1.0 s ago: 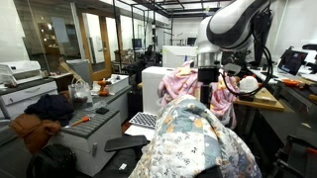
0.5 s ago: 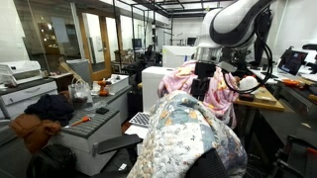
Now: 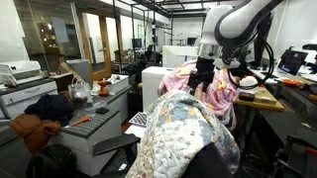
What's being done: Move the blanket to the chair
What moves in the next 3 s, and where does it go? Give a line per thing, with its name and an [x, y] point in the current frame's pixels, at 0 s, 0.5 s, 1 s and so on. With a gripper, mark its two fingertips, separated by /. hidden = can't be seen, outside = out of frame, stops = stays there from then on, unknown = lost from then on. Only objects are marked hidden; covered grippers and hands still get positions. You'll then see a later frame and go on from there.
gripper: [203, 92]/[192, 95] [211, 79]/[197, 81] [225, 73]/[209, 76] [235, 63]/[220, 67] [242, 48]/[233, 51] [245, 37]/[238, 36] [249, 27]/[242, 24]

